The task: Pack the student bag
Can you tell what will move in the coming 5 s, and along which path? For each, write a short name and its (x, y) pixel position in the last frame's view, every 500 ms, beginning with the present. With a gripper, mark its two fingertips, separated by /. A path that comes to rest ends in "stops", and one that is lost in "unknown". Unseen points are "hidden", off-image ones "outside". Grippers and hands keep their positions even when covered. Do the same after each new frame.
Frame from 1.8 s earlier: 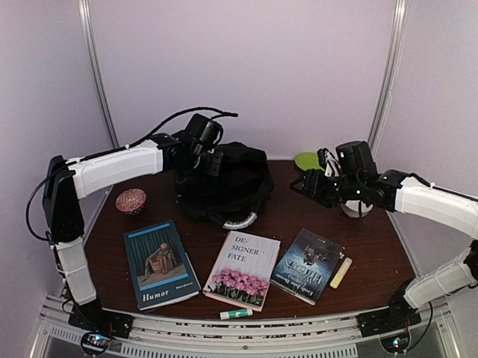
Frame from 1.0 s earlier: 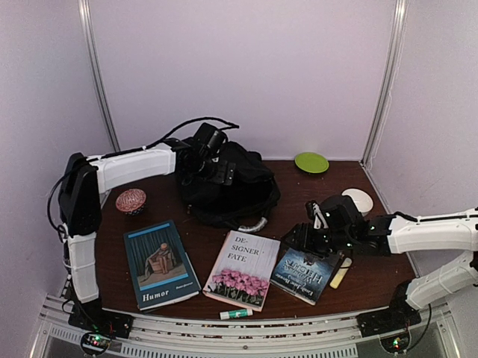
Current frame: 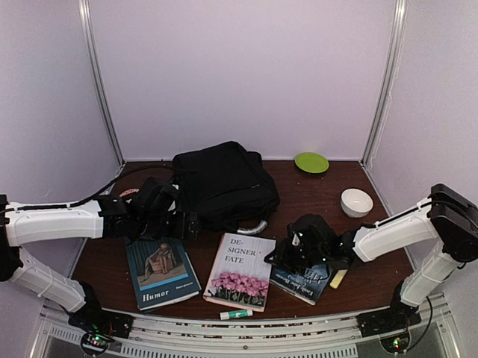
Designer Fate book with pink roses: (240, 271) (244, 246) (248, 220) (252, 194) (250, 190) (242, 193) (236, 174) (235, 132) (246, 118) (251, 119) (250, 121)
left gripper: (212, 227)/(209, 239) (206, 210)/(203, 220) (201, 193)/(197, 201) (195, 176)/(191, 182) (210, 175)/(206, 181) (219, 173)/(216, 176) (219, 151)/(217, 154) (214, 109)/(212, 113) (223, 97)/(222, 101) (227, 99)/(226, 104) (225, 100)/(225, 106)
right gripper: (264, 259)/(270, 265) (271, 231)/(275, 236) (277, 204)/(280, 208) (283, 176)/(285, 179) (284, 169)/(286, 172) (278, 170)/(280, 173) (287, 171)/(291, 175) (301, 176)/(308, 182) (290, 164)/(293, 175) (280, 146)/(282, 161) (271, 139)/(273, 152)

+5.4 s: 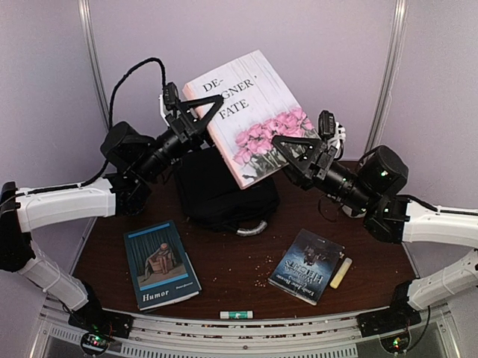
black backpack: (226, 186) (226, 186) (226, 186) (226, 186) (226, 186) (229, 186) (232, 187) (233, 189) (233, 192) (235, 194) (238, 197)
Designer Fate book with pink roses: (252, 119) (303, 108) (318, 163) (320, 176) (320, 178) (313, 193) (301, 214) (287, 217) (264, 208) (242, 198) (229, 199)
left gripper: (223, 98)/(224, 115) (196, 137)/(192, 150) (225, 218)/(219, 222) (237, 231)/(229, 234) (237, 223)/(232, 226) (234, 197)/(230, 198) (233, 175)/(230, 176) (236, 172)/(233, 175) (242, 171)/(240, 174) (249, 171)/(246, 174) (256, 169)/(254, 172)
right gripper: (273, 139)/(273, 145) (317, 126)/(317, 132) (325, 178)/(327, 183) (327, 190)/(328, 194) (328, 191)/(329, 196) (322, 205)/(324, 210) (312, 223)/(313, 227) (296, 220)/(298, 225) (272, 210)/(274, 214) (249, 199)/(251, 204) (244, 198)/(245, 203)

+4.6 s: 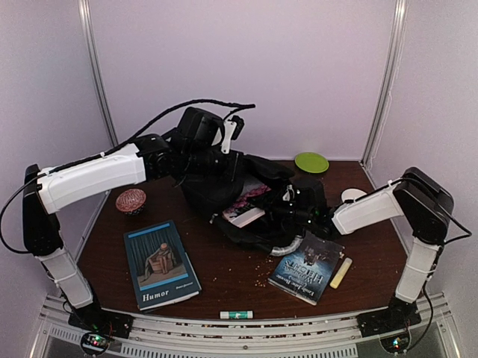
black backpack: (236, 194) (239, 199) (239, 201) (238, 200) (236, 200) (236, 201) (230, 199) (221, 192) stops
Designer Fate book with pink roses: (240, 198) (225, 200) hidden (215, 201) (214, 201) hidden (211, 197) (204, 191) hidden hidden hidden
left gripper: (250, 170)/(248, 173) (258, 168)/(256, 171) (259, 169)/(258, 172) (252, 167)/(250, 170) (247, 167)/(246, 170) (247, 169)/(246, 172) (243, 167)/(242, 170) (238, 162)/(236, 165) (244, 173)/(239, 180) (189, 202)/(184, 209) (148, 228)/(145, 235)
right gripper: (247, 199)/(249, 204) (242, 198)/(243, 202) (235, 199)/(236, 204) (246, 201)/(247, 213) (248, 201)/(249, 213) (241, 200)/(242, 209) (241, 195)/(244, 204) (257, 193)/(261, 201) (289, 211)/(294, 218) (261, 230)/(266, 236) (204, 252)/(210, 257)

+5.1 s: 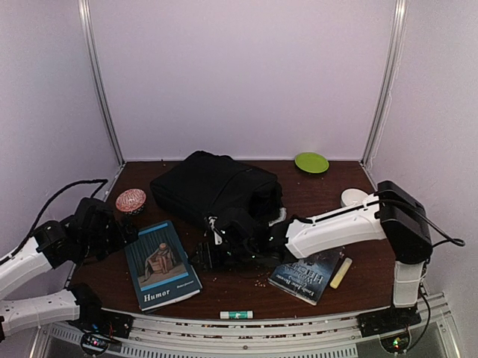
teal Humor book: (161, 265) (162, 265) (164, 265) (170, 265) (173, 264) (177, 262) (173, 263) (168, 264) (171, 255) (188, 224) (211, 207)
left gripper: (140, 235)/(137, 242) (146, 247)/(140, 255) (149, 256)/(140, 265) (153, 259)/(147, 268) (155, 258)/(149, 267) (157, 255)/(152, 266) (153, 255)/(149, 265) (148, 255)/(145, 265) (146, 244)/(142, 255) (134, 210)/(132, 220) (163, 191)/(159, 201)
right gripper: (188, 259)/(193, 263) (185, 268)/(191, 274) (186, 274)/(192, 279) (193, 272)/(198, 277) (191, 265)/(196, 272) (188, 267)/(194, 274) (190, 270)/(194, 276) (190, 270)/(193, 275) (195, 260)/(198, 264) (218, 235)/(221, 239) (246, 222)/(249, 226)

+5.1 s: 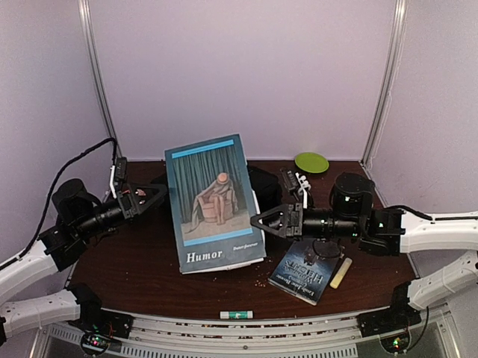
teal Humor book: (214, 204) (213, 206) (213, 191) (216, 162) (230, 124) (245, 129) (246, 129) (249, 130) (262, 134) (281, 157) (292, 170)
left gripper: (167, 188)/(163, 198) (185, 182)/(181, 189) (187, 163)/(184, 169) (187, 135)/(186, 140) (196, 100)/(196, 105) (212, 106)/(212, 112) (212, 106)/(212, 112) (209, 109)/(209, 120) (195, 126)/(197, 149) (173, 171)/(173, 186) (211, 183)/(205, 195)
right gripper: (250, 220)/(253, 224) (252, 222)/(256, 226) (264, 208)/(270, 213) (279, 193)/(287, 201) (291, 183)/(297, 196) (282, 171)/(285, 185) (277, 162)/(279, 175) (278, 155)/(280, 162) (297, 153)/(298, 160) (326, 156)/(327, 163) (334, 170)/(335, 176)

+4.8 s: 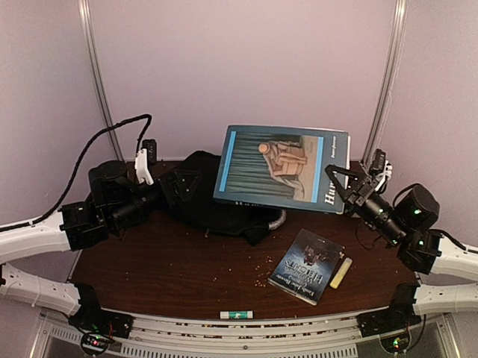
black backpack: (217, 193) (217, 193) (217, 193) (217, 193) (217, 192) (218, 192) (220, 193) (223, 194) stops
teal Humor book: (282, 169) (312, 173) (342, 176) (342, 183) (331, 194) (328, 192) (327, 189) (322, 189) (309, 198) (304, 203) (303, 206)
left gripper: (201, 174)/(196, 187) (231, 200)/(224, 210) (260, 227)/(251, 232) (257, 222)/(251, 225) (234, 189)/(230, 191) (234, 182)/(231, 184) (239, 180)/(236, 182) (244, 179)/(241, 181) (255, 171)/(252, 174) (256, 171)/(254, 174) (252, 169)/(250, 172)
right gripper: (326, 169)/(327, 175) (350, 174)/(350, 180) (374, 179)/(374, 186) (374, 186)/(373, 193) (363, 195)/(362, 202) (361, 196)/(360, 203) (361, 195)/(361, 202) (356, 196)/(355, 202) (339, 204)/(339, 210) (319, 218)/(319, 225) (323, 221)/(323, 228)

